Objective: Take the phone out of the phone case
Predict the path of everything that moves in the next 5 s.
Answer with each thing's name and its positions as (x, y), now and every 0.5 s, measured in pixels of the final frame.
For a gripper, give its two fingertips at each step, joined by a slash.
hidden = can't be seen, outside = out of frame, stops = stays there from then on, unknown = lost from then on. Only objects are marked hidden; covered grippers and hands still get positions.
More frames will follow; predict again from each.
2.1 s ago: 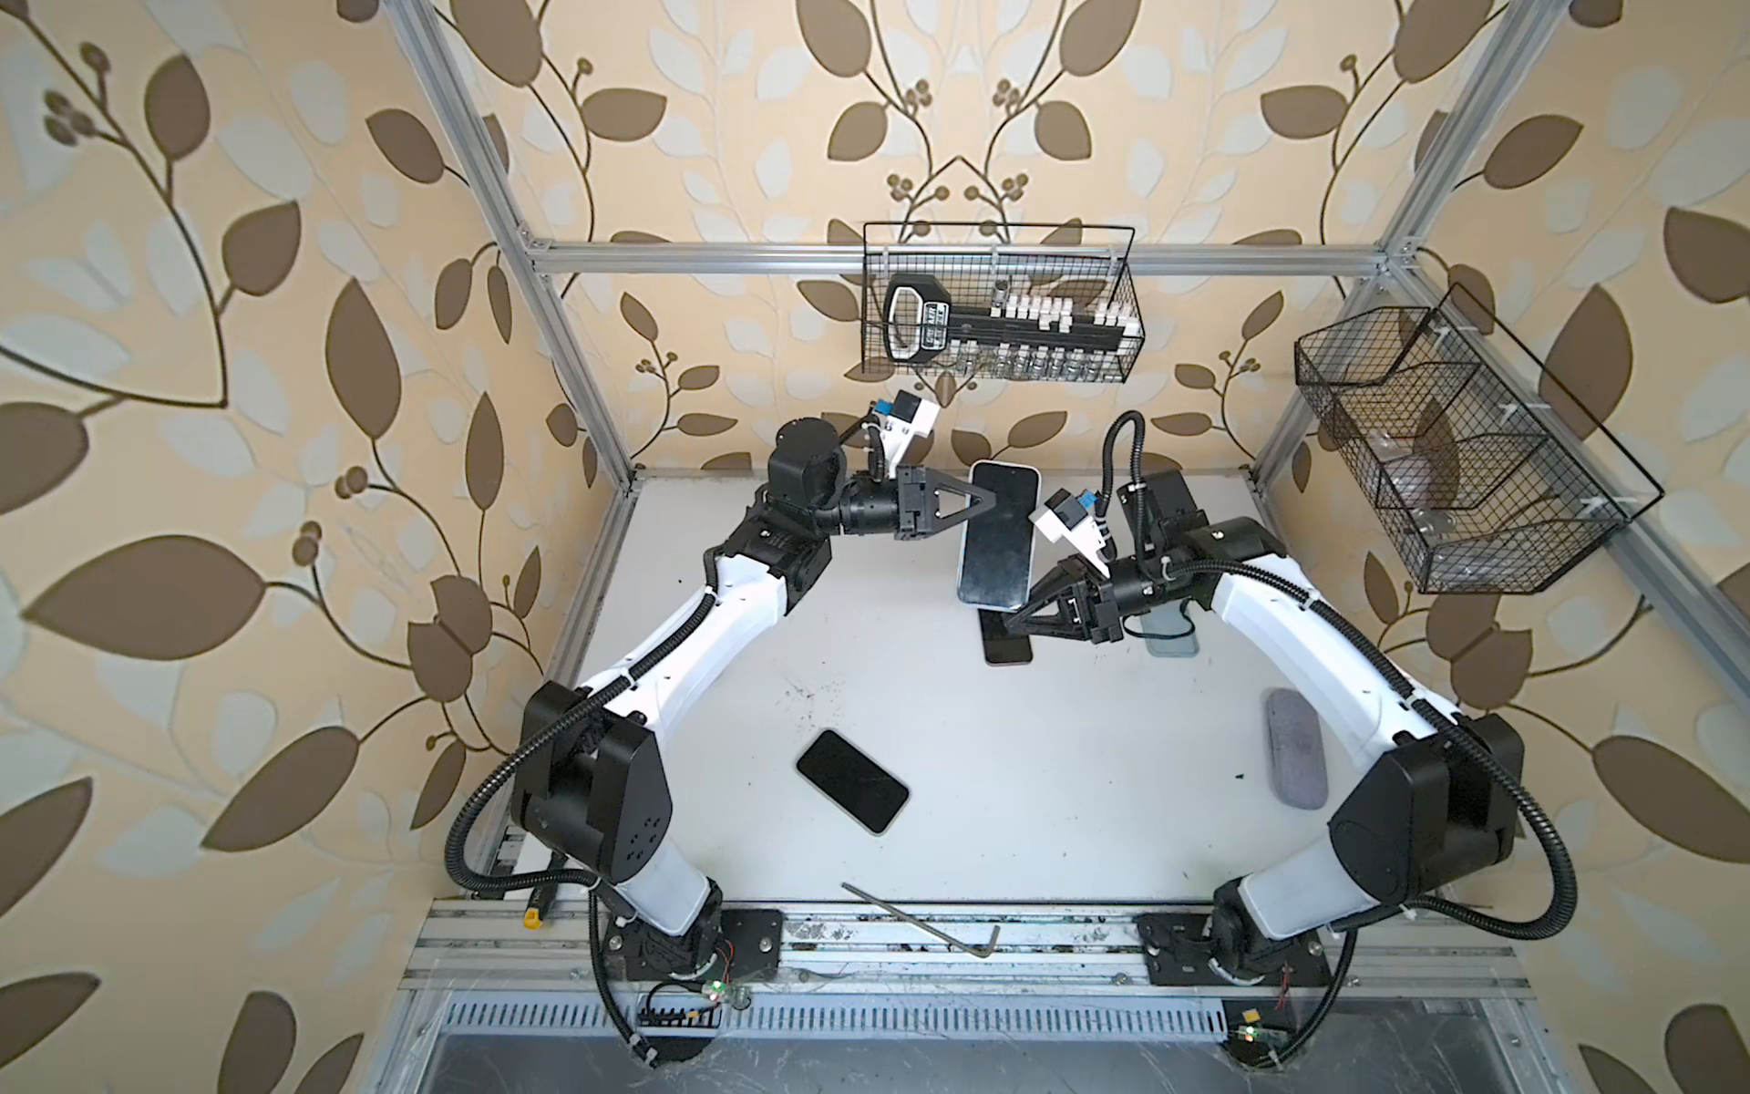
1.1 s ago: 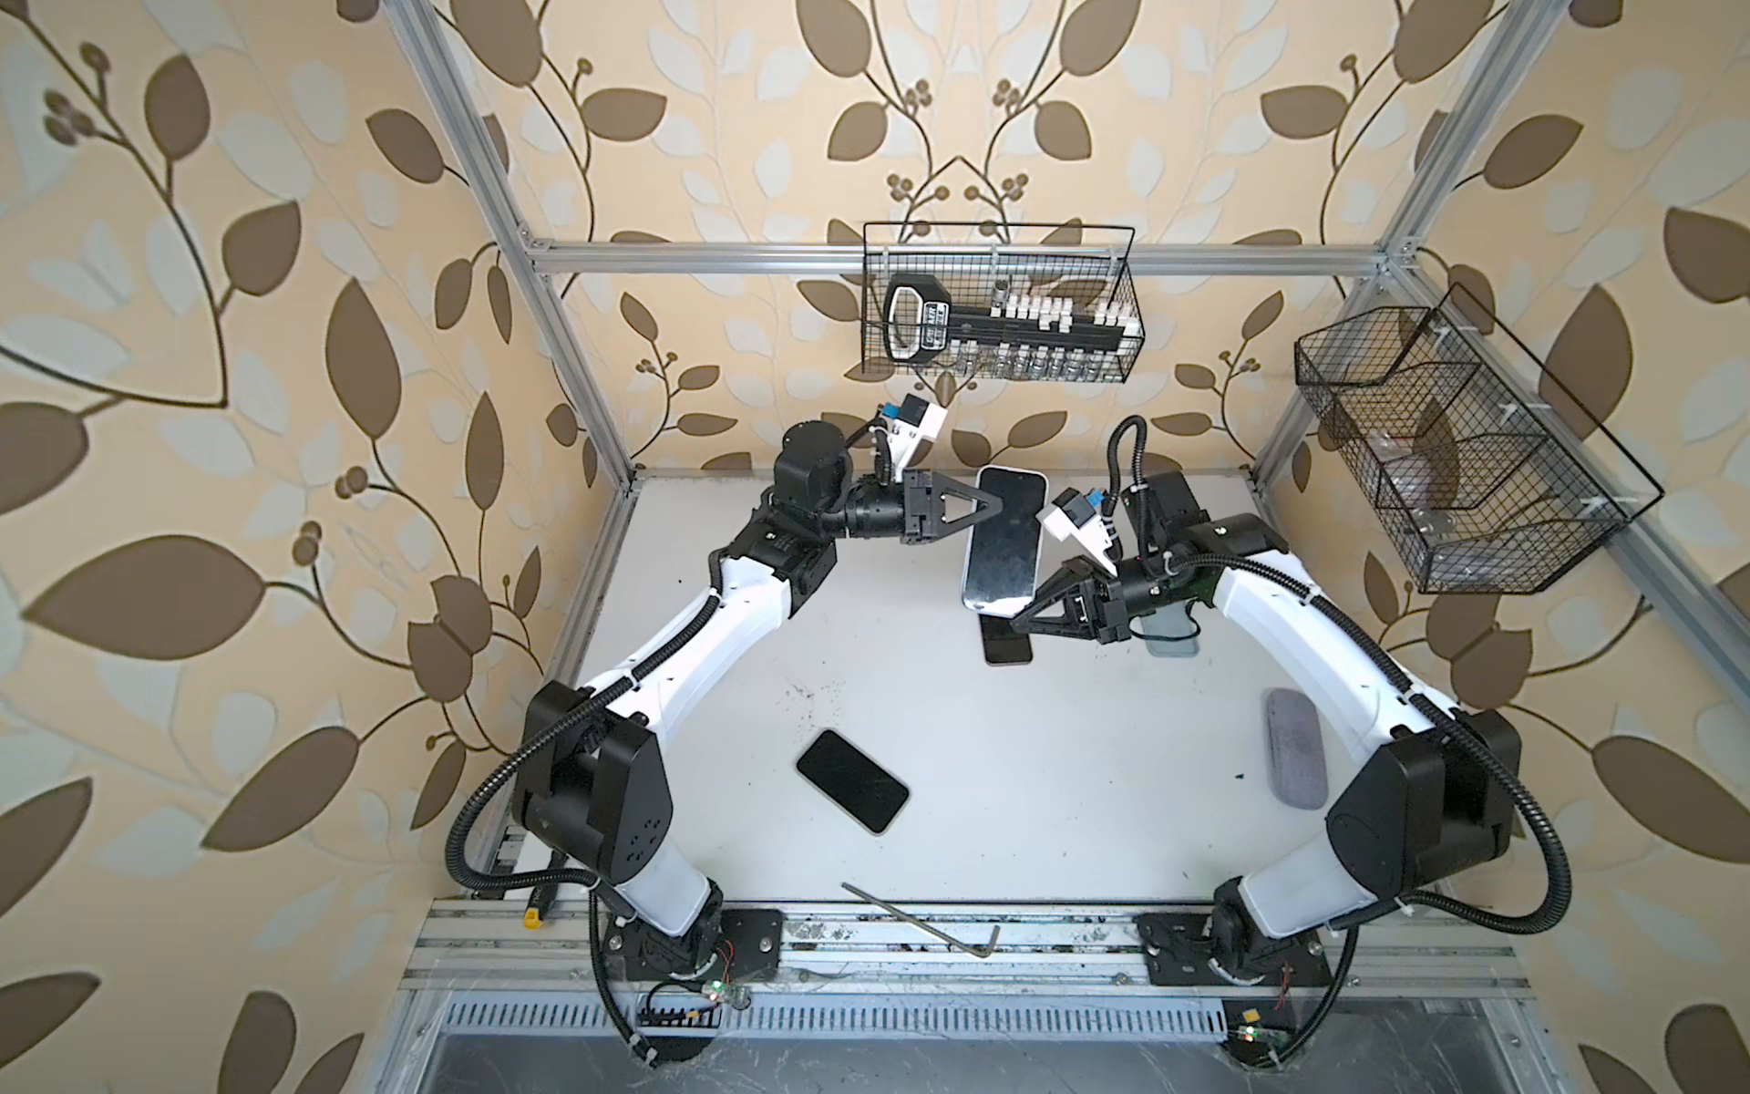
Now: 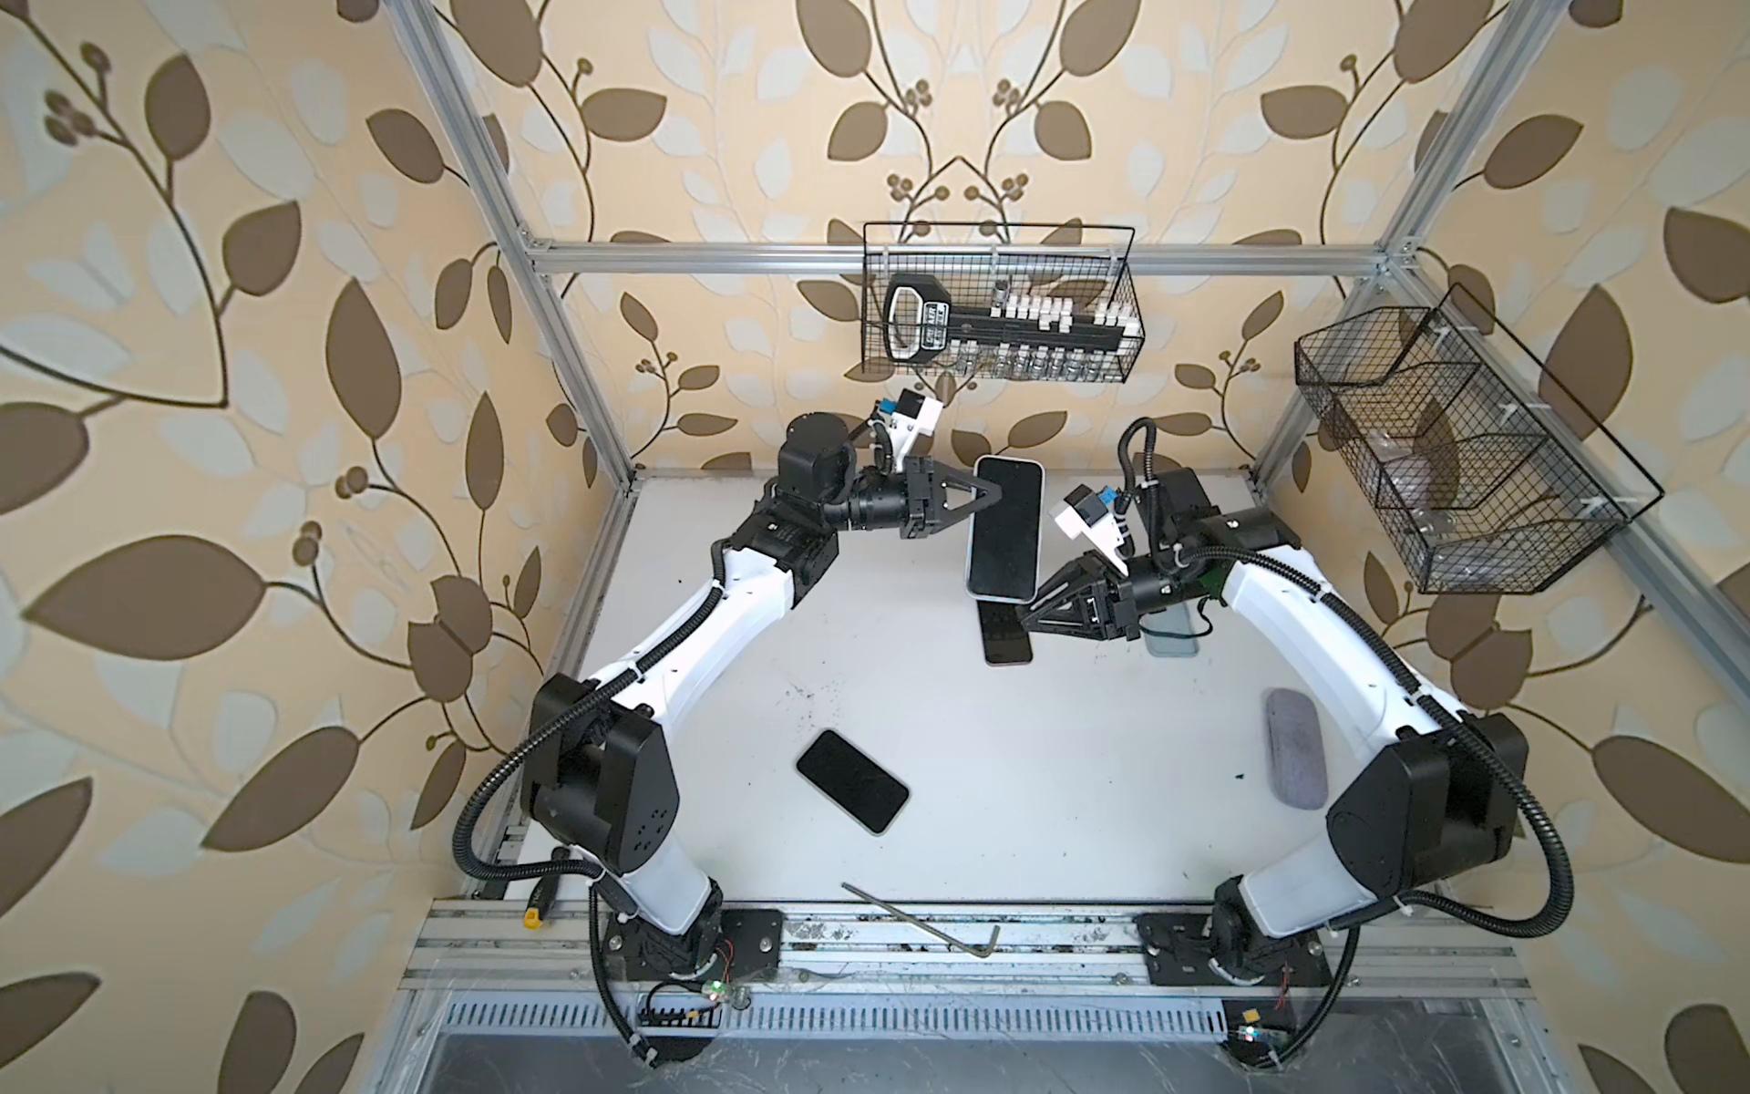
black smartphone: (1006, 528) (1008, 532) (1012, 536) (1013, 531) (1014, 517) (979, 514) (974, 512) (969, 506) (955, 496) (930, 485) (908, 511)
light blue phone case: (1006, 531) (1008, 534) (1012, 539) (1013, 535) (1014, 522) (979, 517) (974, 517) (969, 510) (955, 499) (930, 488) (908, 517)
left gripper: (1001, 490)/(993, 501) (1004, 493)/(996, 502) (1012, 498)/(1003, 506) (1008, 494)/(1000, 504) (1003, 481)/(995, 492) (950, 492)/(947, 505) (944, 490)/(941, 506) (938, 483)/(936, 499) (925, 473)/(922, 489) (900, 464)/(897, 480) (880, 495)/(878, 511)
right gripper: (1020, 613)/(1023, 626) (1021, 613)/(1024, 624) (1023, 615)/(1025, 624) (1026, 614)/(1029, 625) (1031, 615)/(1034, 626) (1054, 608)/(1064, 624) (1058, 597)/(1066, 611) (1055, 571)/(1063, 585) (1036, 547)/(1043, 559) (1003, 532)/(1005, 540) (1017, 544)/(1017, 552)

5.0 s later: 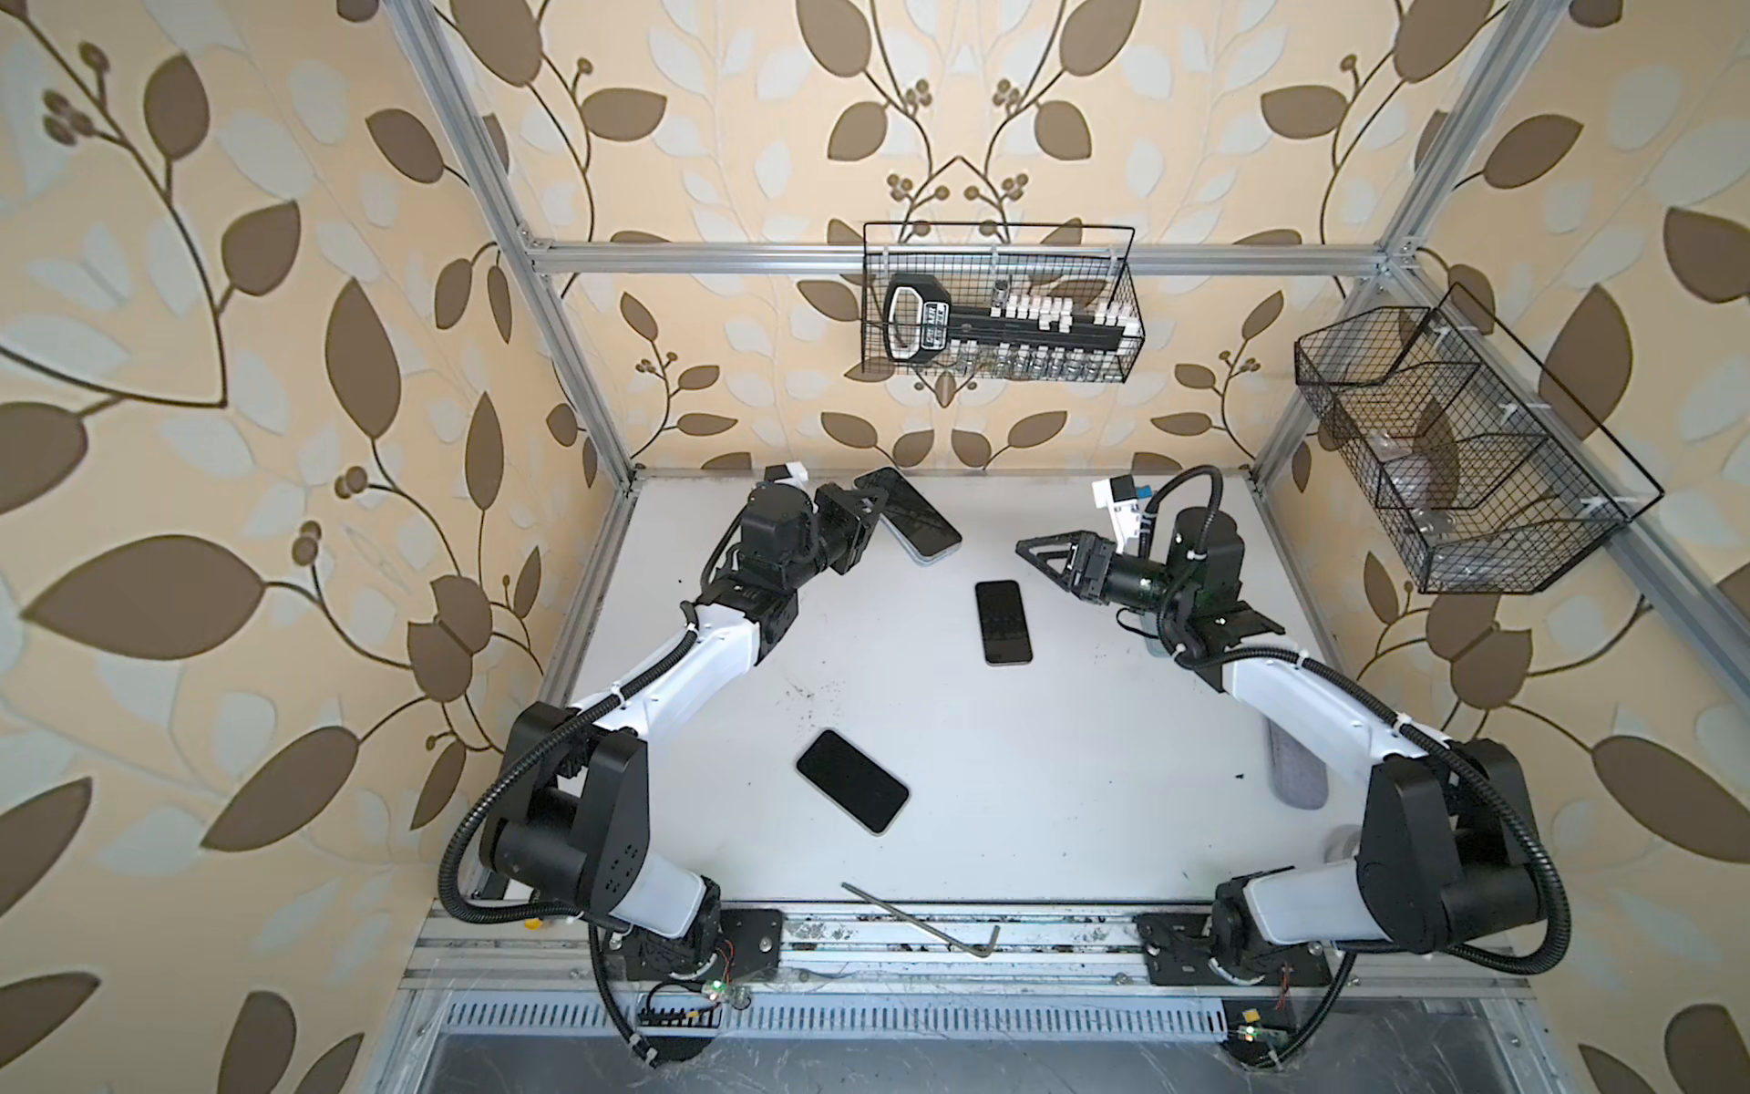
black smartphone: (908, 511) (922, 503) (926, 505) (931, 503) (934, 499) (948, 504) (962, 506) (971, 506) stops
light blue phone case: (908, 517) (922, 509) (926, 509) (931, 507) (934, 503) (948, 509) (962, 509) (971, 511) stops
left gripper: (880, 495)/(878, 511) (889, 495)/(886, 509) (894, 495)/(891, 509) (898, 494)/(895, 507) (901, 491)/(899, 504) (917, 493)/(914, 507) (932, 490)/(930, 503) (941, 490)/(938, 503) (949, 484)/(938, 517) (945, 481)/(934, 526) (941, 478)/(930, 534)
right gripper: (1017, 544)/(1017, 552) (976, 552)/(976, 561) (971, 551)/(973, 562) (972, 546)/(974, 565) (981, 537)/(977, 560) (994, 524)/(991, 557) (1009, 522)/(998, 558) (1017, 531)/(1006, 555) stops

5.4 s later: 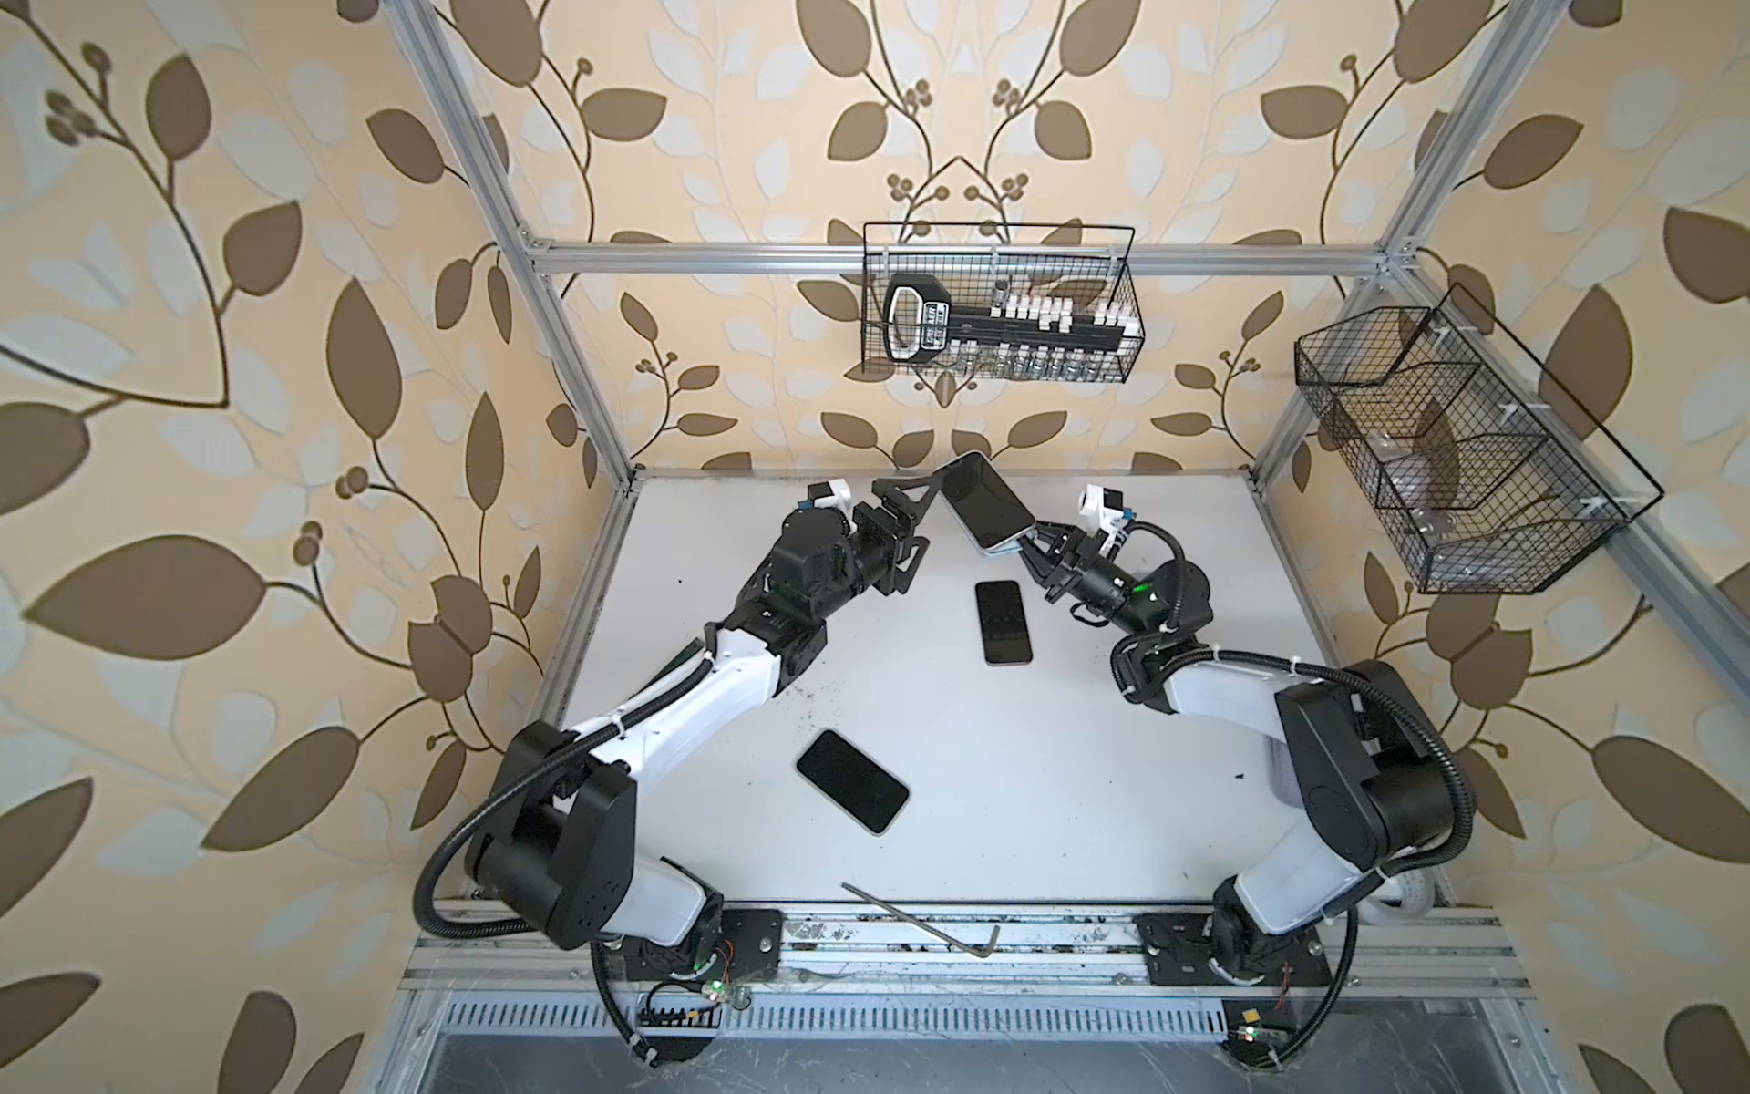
black smartphone: (984, 501) (979, 508) (974, 517) (974, 519) (969, 518) (970, 517) (983, 504) (1001, 487) (974, 501) (964, 552) (956, 577)
light blue phone case: (984, 506) (979, 514) (974, 522) (974, 526) (971, 534) (973, 538) (999, 554) (1034, 574) (1097, 607) (1087, 633) (1089, 638)
left gripper: (938, 476)/(927, 542) (958, 489)/(957, 555) (977, 501)/(980, 569) (983, 507)/(980, 565) (970, 525)/(965, 555) (967, 531)/(962, 550) (979, 520)/(974, 538) (995, 506)/(990, 522) (968, 517)/(962, 531) (954, 567)/(948, 579) (944, 589)/(939, 604)
right gripper: (1025, 525)/(1017, 544) (1016, 533)/(1008, 549) (1009, 539)/(1001, 555) (1007, 541)/(999, 555) (1002, 550)/(994, 563) (1001, 552)/(993, 566) (1022, 566)/(1015, 578) (1050, 585)/(1045, 593) (1110, 621)/(1105, 629) (1103, 643)/(1101, 651) (1111, 633)/(1112, 651)

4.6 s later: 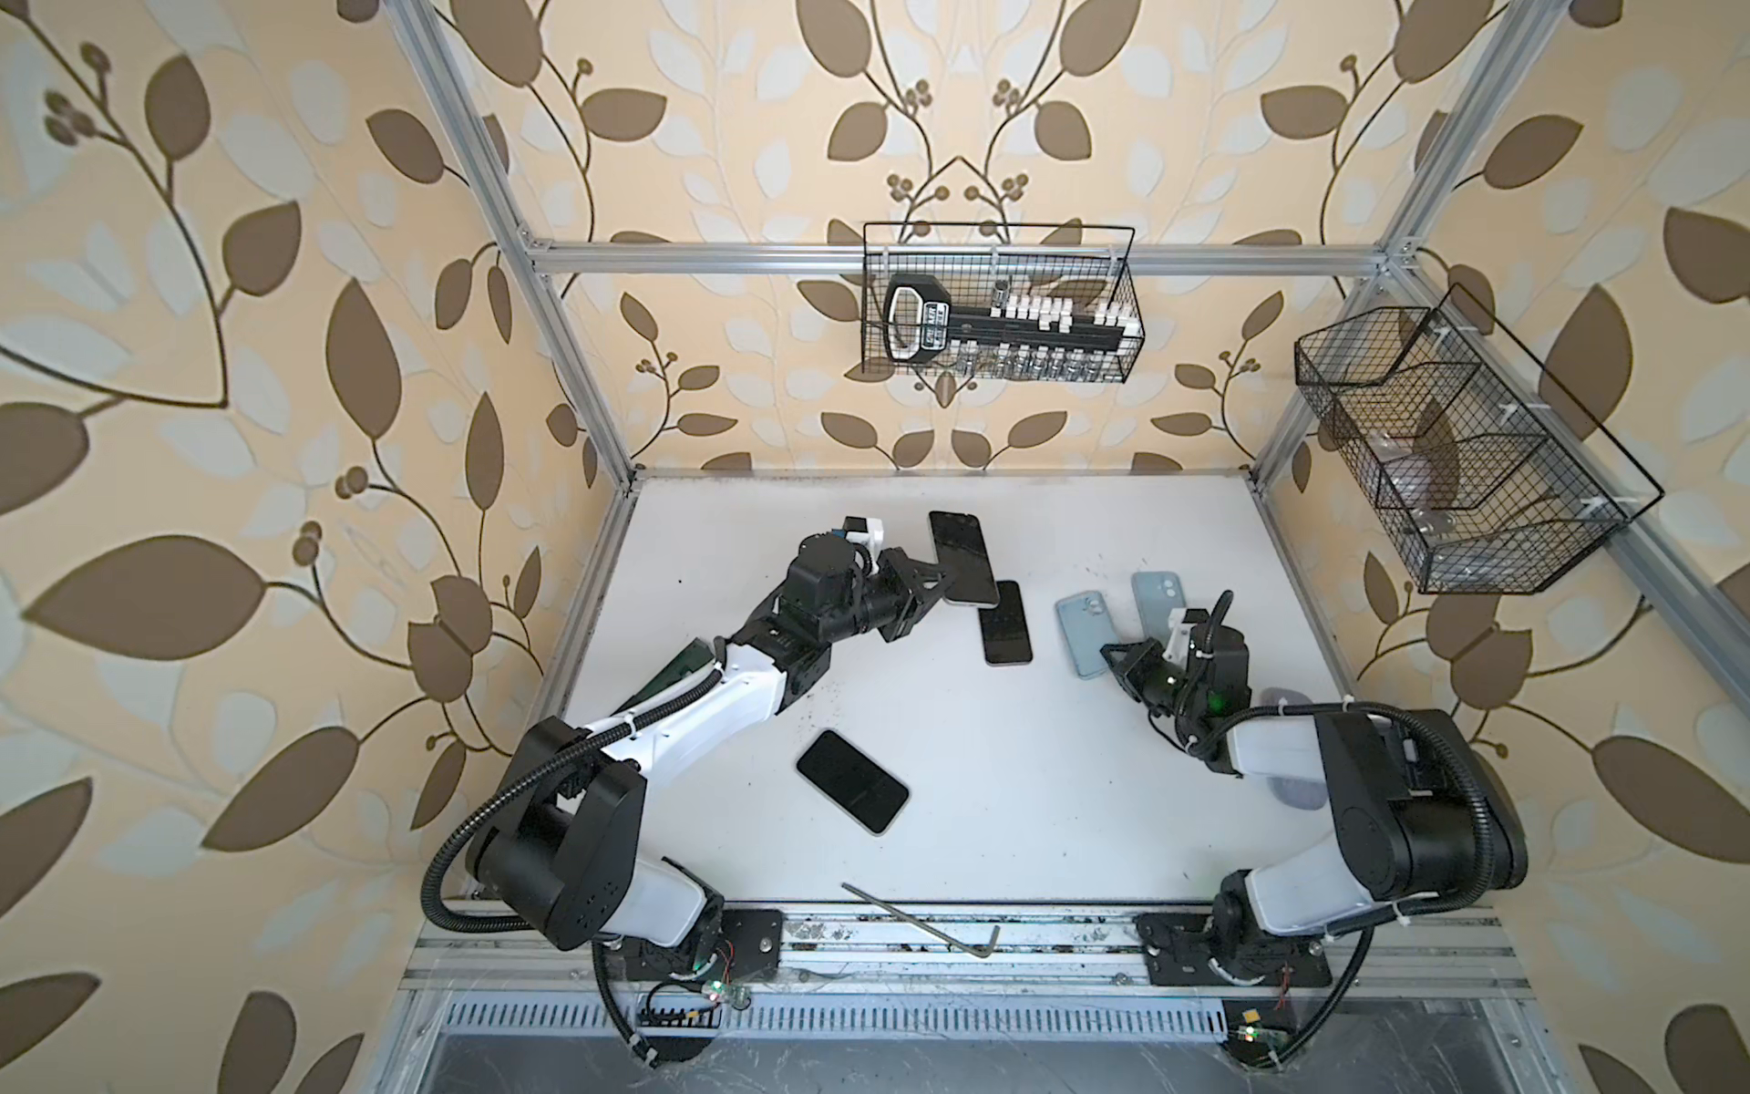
black smartphone: (962, 558) (955, 582) (949, 606) (948, 623) (945, 632) stops
left gripper: (951, 572)/(946, 585) (942, 593)/(937, 608) (935, 614)/(930, 630) (935, 631)/(929, 645) (933, 640)/(927, 654) (937, 642)/(927, 656) (936, 632)/(916, 656) (835, 577)/(819, 606) (793, 585)/(774, 620) (773, 611)/(746, 653) (753, 637)/(719, 685)
right gripper: (1105, 643)/(1102, 651) (1112, 631)/(1114, 651) (1118, 620)/(1124, 652) (1116, 619)/(1124, 657) (1116, 624)/(1124, 663) (1116, 626)/(1124, 666) (1079, 641)/(1094, 682) (966, 694)/(1000, 735) (913, 734)/(950, 774) (878, 770)/(913, 809) (844, 805)/(877, 844)

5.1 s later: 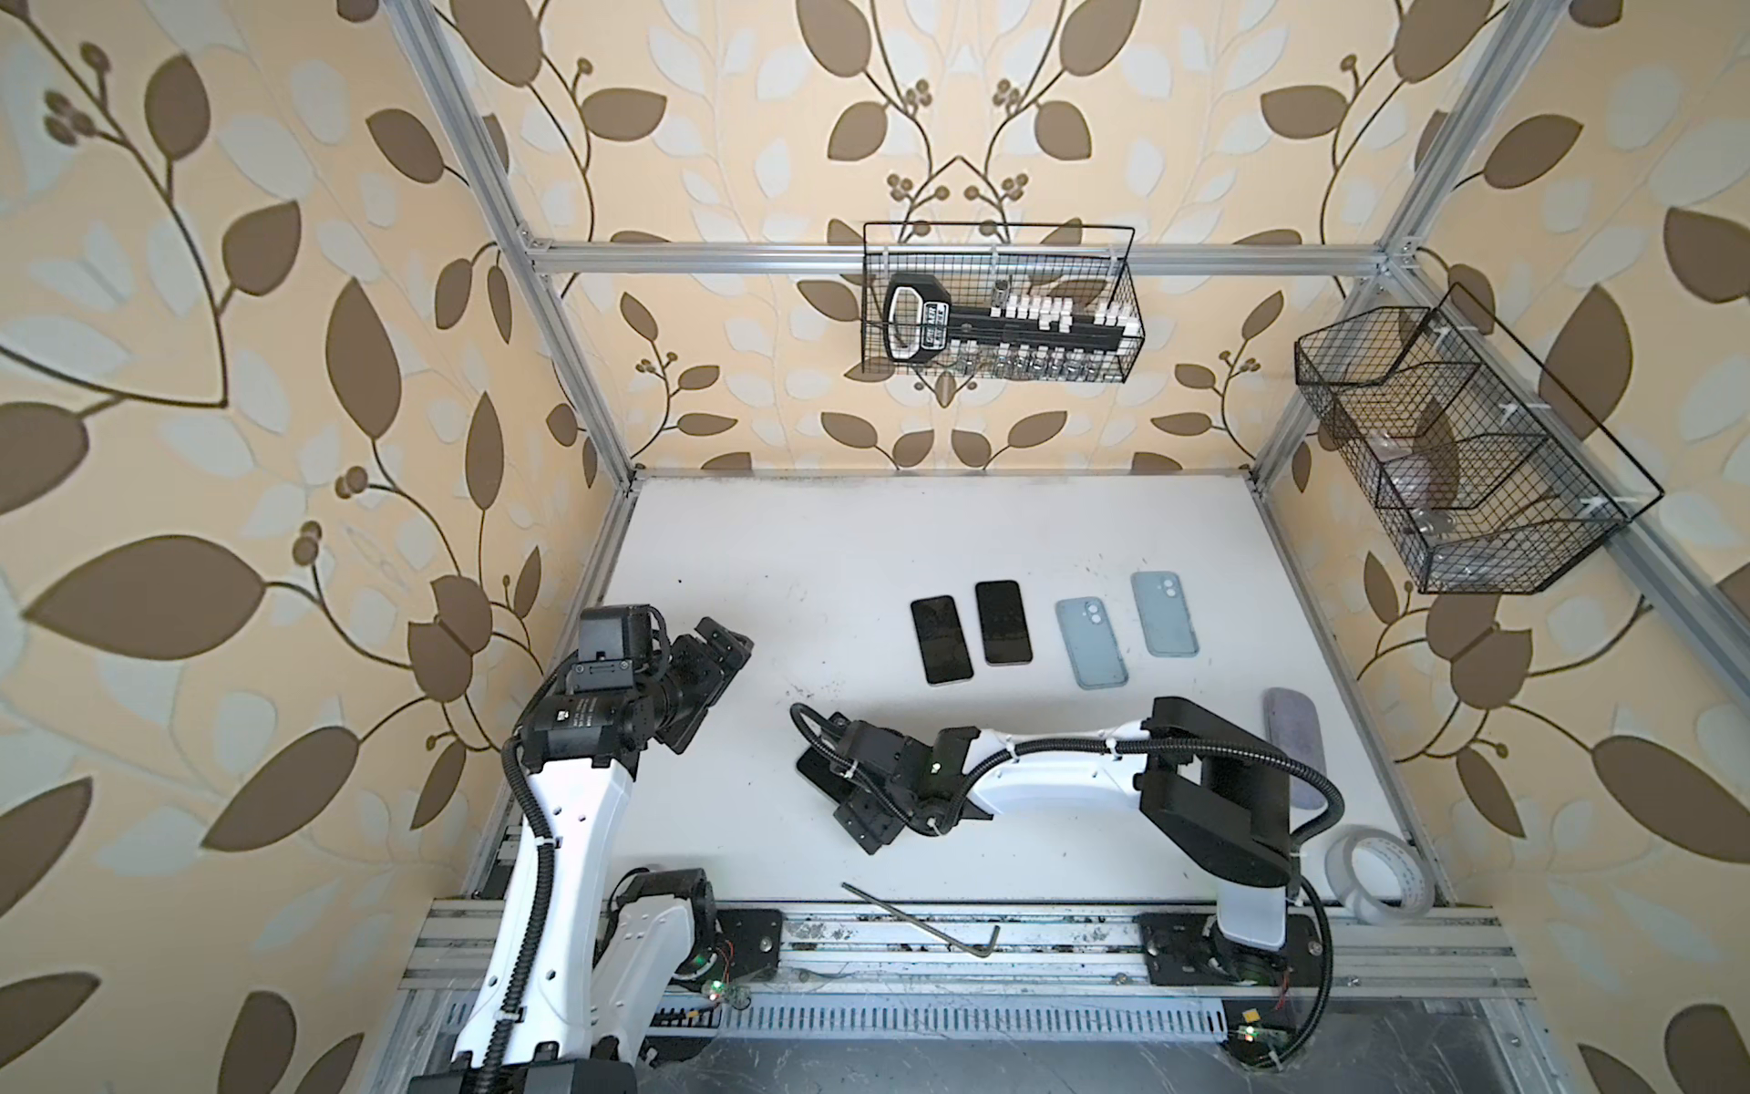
black smartphone in pale case: (853, 779) (852, 777) (871, 740) (883, 710) (881, 705) (879, 700) (879, 679) (883, 621) (932, 604) stops
left gripper: (749, 643)/(714, 692) (746, 641)/(708, 712) (774, 663)/(740, 727) (842, 673)/(812, 722) (852, 659)/(828, 697) (853, 654)/(834, 682) (847, 641)/(834, 665) (842, 594)/(834, 613) (900, 572)/(889, 588) stops
right gripper: (837, 812)/(870, 851) (844, 807)/(876, 842) (867, 766)/(896, 799) (887, 734)/(911, 764) (890, 725)/(911, 756) (890, 717)/(909, 749) (907, 691)/(926, 727) (971, 629)/(987, 657) (971, 643)/(982, 656) (949, 645)/(960, 659) (945, 645)/(956, 659)

